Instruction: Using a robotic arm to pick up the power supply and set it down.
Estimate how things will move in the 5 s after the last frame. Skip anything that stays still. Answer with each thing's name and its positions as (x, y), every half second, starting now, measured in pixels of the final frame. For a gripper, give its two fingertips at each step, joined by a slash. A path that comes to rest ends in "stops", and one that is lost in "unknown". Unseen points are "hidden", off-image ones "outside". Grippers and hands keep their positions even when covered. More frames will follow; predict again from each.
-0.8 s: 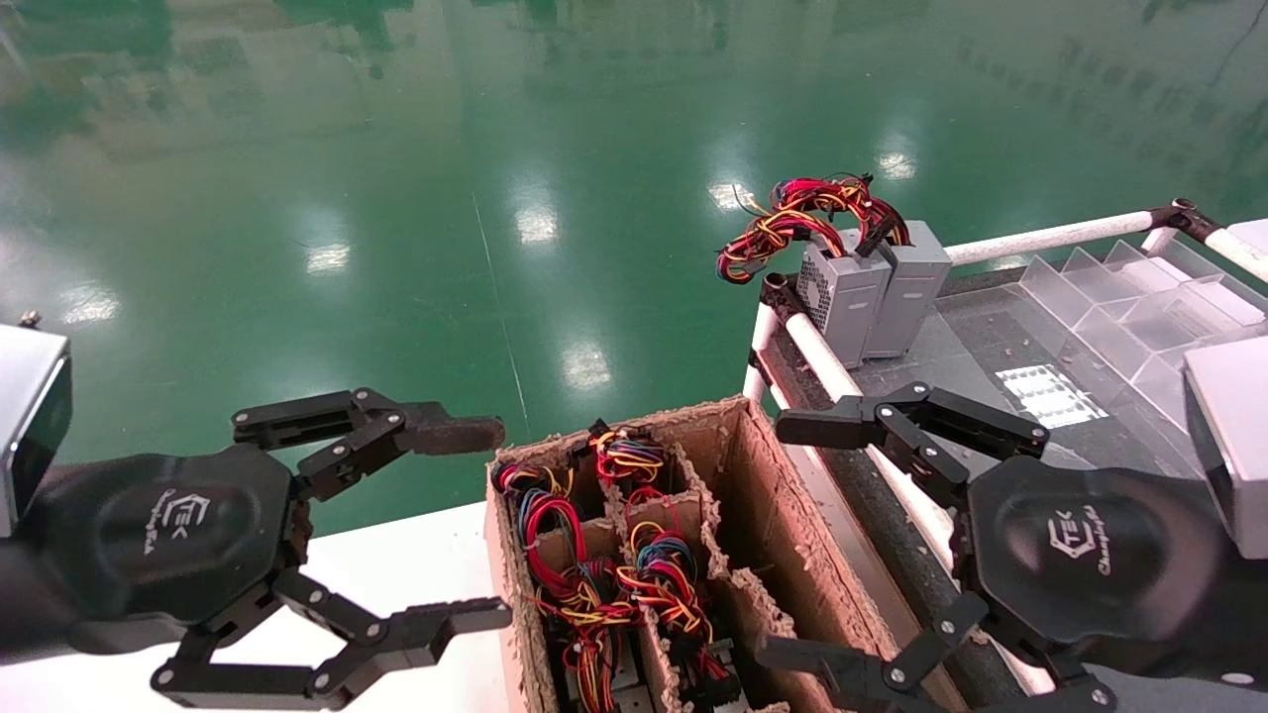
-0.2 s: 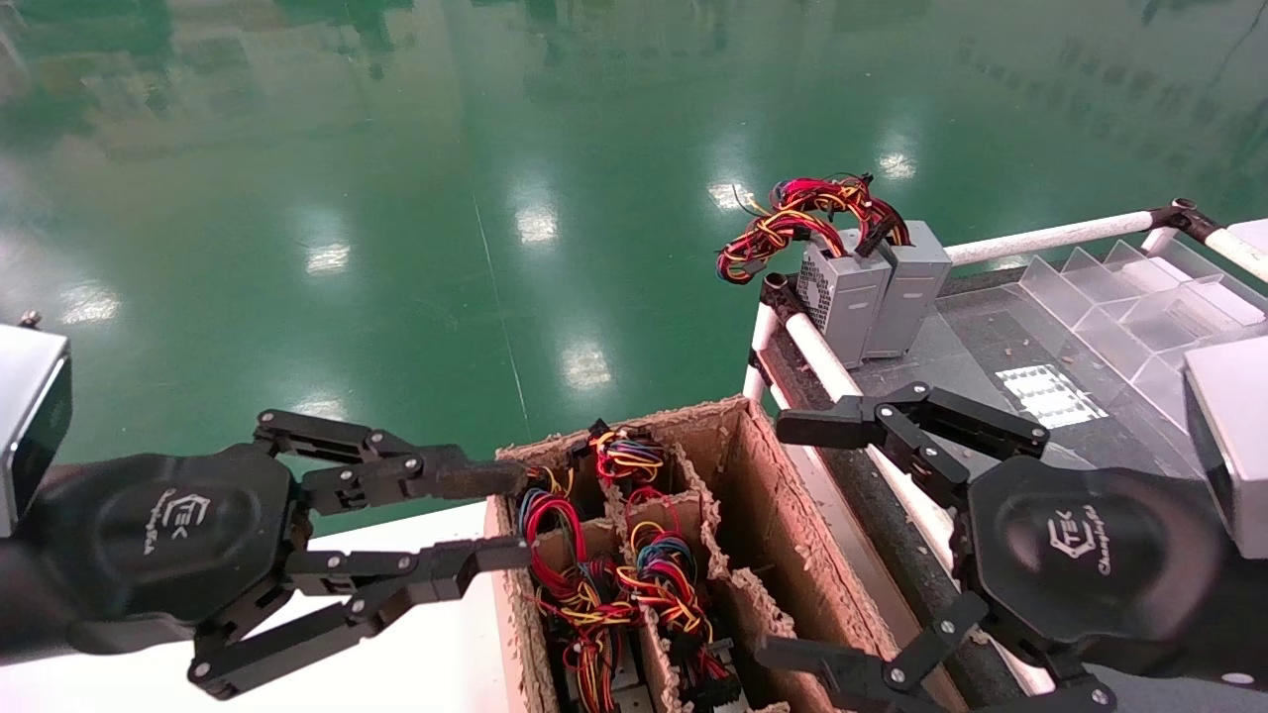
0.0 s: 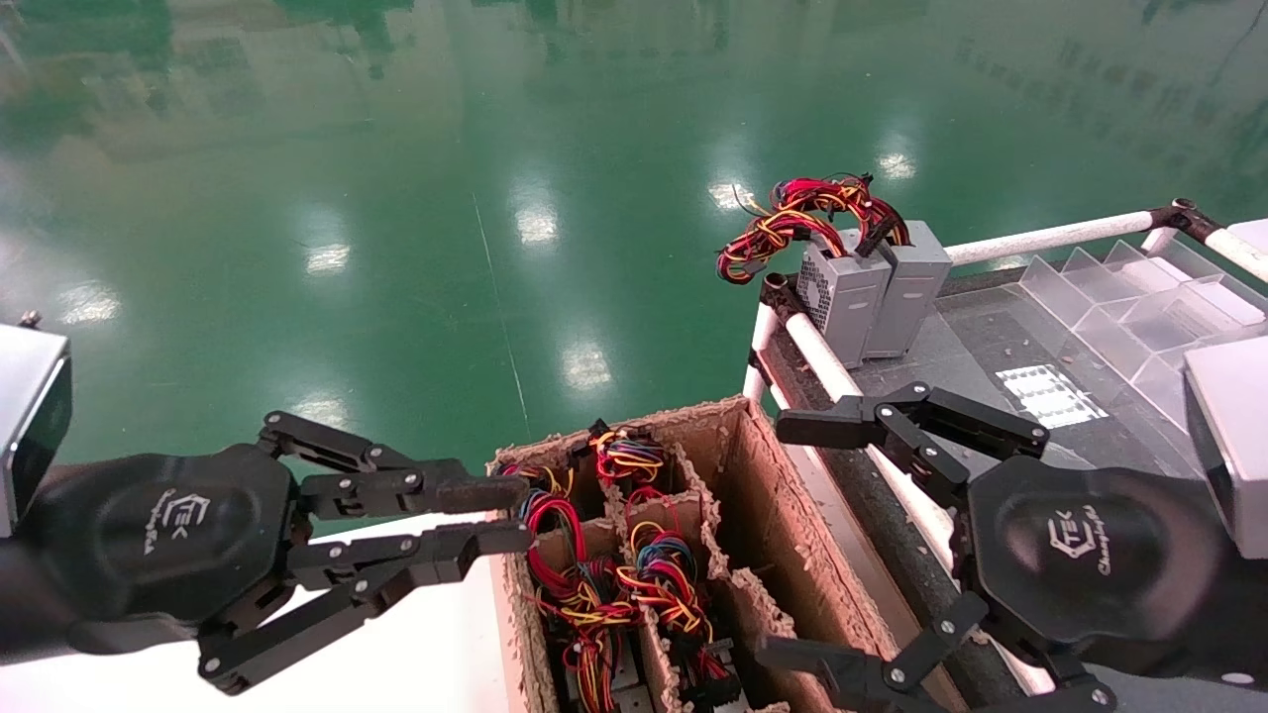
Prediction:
gray power supply with colored cables: hidden hidden hidden hidden hidden hidden hidden hidden hidden (808, 640) (944, 487)
robot's left gripper: (524, 548)/(524, 483) (527, 524)/(527, 505) (525, 538)/(525, 492) (512, 587)/(513, 453) (489, 629)/(494, 426) (481, 641)/(488, 419) stops
robot's right gripper: (765, 647)/(776, 468) (765, 647)/(776, 468) (765, 647)/(776, 468) (784, 695)/(790, 526) outside/(817, 702) outside outside outside outside (809, 554)/(810, 541) (1019, 279)/(1023, 268)

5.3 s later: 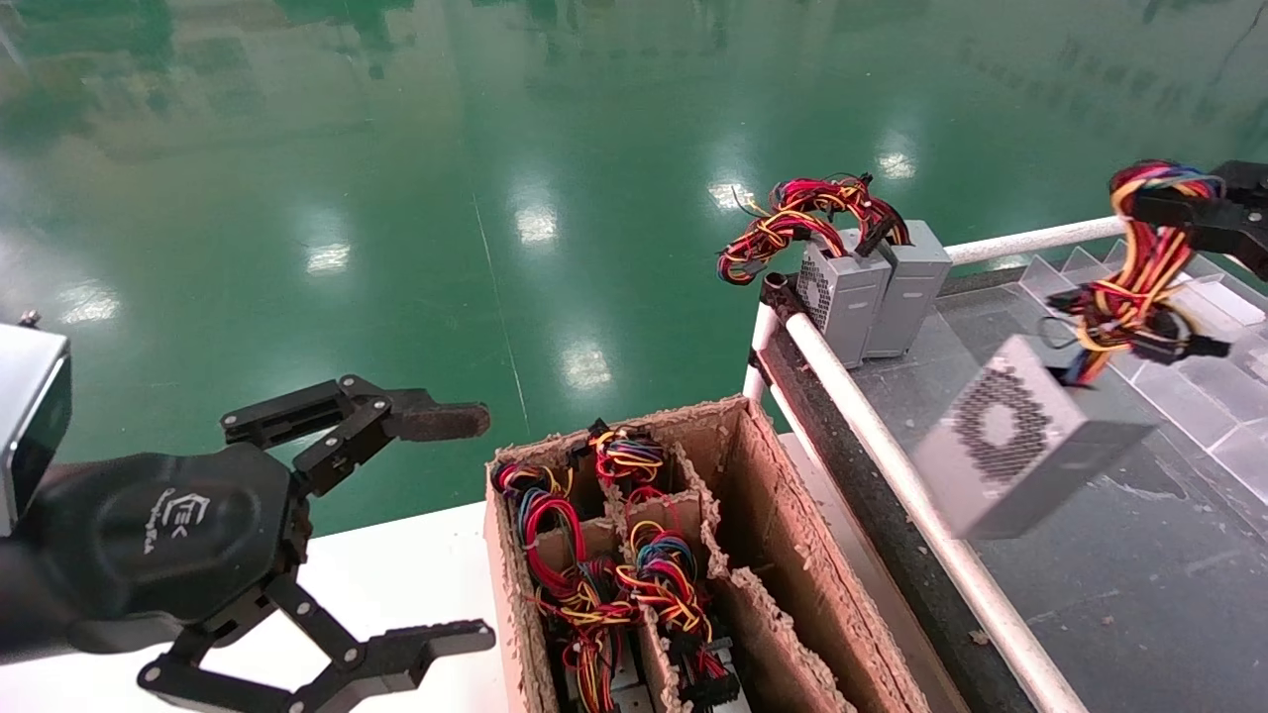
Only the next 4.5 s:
gray power supply with colored cables: (1046, 410) (1080, 352) (1081, 310) (1034, 293) (975, 277) (949, 271) stops
robot's right gripper: (1121, 216)/(1126, 206) (1181, 175)/(1187, 168) (1151, 137)/(1157, 131) (1076, 136)/(1082, 130) (992, 126)/(997, 121) (933, 137)/(937, 131) (924, 143)/(928, 136) (932, 129)/(947, 111) (921, 20)/outside (910, 23)/outside

